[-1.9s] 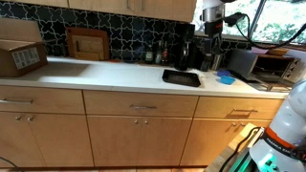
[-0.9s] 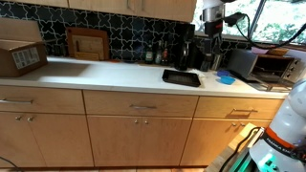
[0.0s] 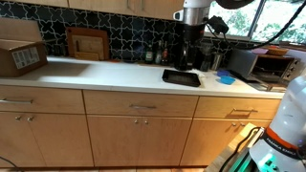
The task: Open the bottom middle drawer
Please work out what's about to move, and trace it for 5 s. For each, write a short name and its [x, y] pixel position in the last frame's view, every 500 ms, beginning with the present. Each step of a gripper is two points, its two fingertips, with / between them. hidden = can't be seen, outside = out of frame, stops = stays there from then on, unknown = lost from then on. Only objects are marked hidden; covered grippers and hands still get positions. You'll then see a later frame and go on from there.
gripper: [189, 59]/[188, 69] [167, 79]/[168, 91] [162, 88]/[164, 100] [162, 88]/[164, 100] [156, 97]/[158, 109] [149, 104]/[149, 116] [145, 102]/[145, 115] [144, 102]/[144, 115] [144, 102]/[143, 114] [143, 104]/[143, 115] [144, 107]/[144, 118]

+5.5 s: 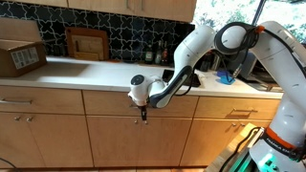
wooden drawer with metal handle: [141, 104] [140, 107] [139, 110] [137, 116] [137, 121] stops
gripper: [144, 108]/[145, 118] [144, 109]/[145, 120] [144, 114]/[145, 127] [144, 130]/[145, 146] [143, 142]/[144, 161] [144, 139]/[145, 157] [149, 136]/[150, 154] [150, 133]/[151, 152] [143, 125]/[144, 142] [143, 115]/[142, 126] [151, 97]/[145, 102]

